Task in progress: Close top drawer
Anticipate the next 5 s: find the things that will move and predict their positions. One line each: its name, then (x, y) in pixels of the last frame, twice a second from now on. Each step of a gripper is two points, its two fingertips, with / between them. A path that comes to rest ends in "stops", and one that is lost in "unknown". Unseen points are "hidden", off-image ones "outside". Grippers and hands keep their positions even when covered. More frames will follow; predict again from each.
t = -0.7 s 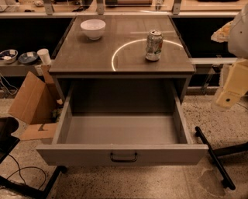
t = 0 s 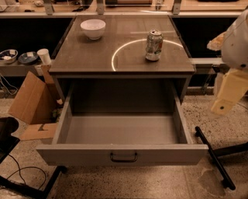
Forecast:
grey drawer with black handle: (122, 124) (122, 124) (122, 124) (122, 124) (122, 124) (122, 124) (122, 122) (122, 120) (122, 116) (122, 113) (122, 110)
robot gripper with yellow fingers: (208, 46)/(212, 115) (206, 72)/(208, 141) (202, 103)/(202, 154) (195, 138)/(193, 161) (186, 156)/(185, 165) (178, 159)/(177, 165) (172, 155)/(171, 161) (167, 151)/(166, 157) (162, 147)/(162, 152) (156, 141)/(155, 147) (148, 135)/(147, 140)

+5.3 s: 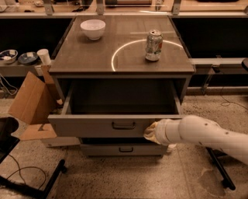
grey drawer with black handle: (122, 107) (122, 103) (122, 100) (123, 98) (123, 96) (123, 96) (123, 96) (123, 95) stops
robot gripper with yellow fingers: (145, 132)/(144, 136) (142, 127)/(141, 132) (135, 122)/(135, 126) (131, 117)/(131, 121) (131, 113)/(130, 118) (130, 113)/(129, 118) (130, 113)/(129, 118) (130, 109)/(129, 132) (131, 107)/(130, 136) (132, 110)/(130, 132) (134, 118)/(133, 133)

